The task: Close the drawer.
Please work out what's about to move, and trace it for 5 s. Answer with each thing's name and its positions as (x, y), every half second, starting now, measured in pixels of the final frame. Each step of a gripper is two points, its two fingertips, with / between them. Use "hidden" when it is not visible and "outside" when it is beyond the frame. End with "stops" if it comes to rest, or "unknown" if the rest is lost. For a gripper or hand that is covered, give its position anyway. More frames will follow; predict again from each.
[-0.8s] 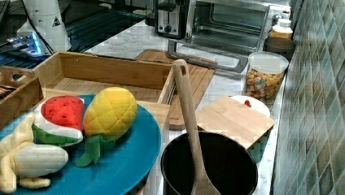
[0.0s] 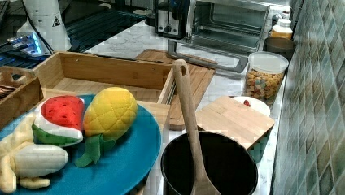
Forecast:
wooden drawer: (105, 84) (105, 84) (105, 84) (104, 85) (102, 87) (100, 89) hidden hidden hidden hidden hidden
robot gripper: (176, 20)/(176, 17) (174, 38)/(174, 34) (156, 50)/(157, 47) (138, 60)/(140, 57) (134, 64)/(136, 61) (131, 69)/(132, 66) (122, 79)/(124, 76) (113, 90)/(115, 87) (107, 97)/(109, 94) stops

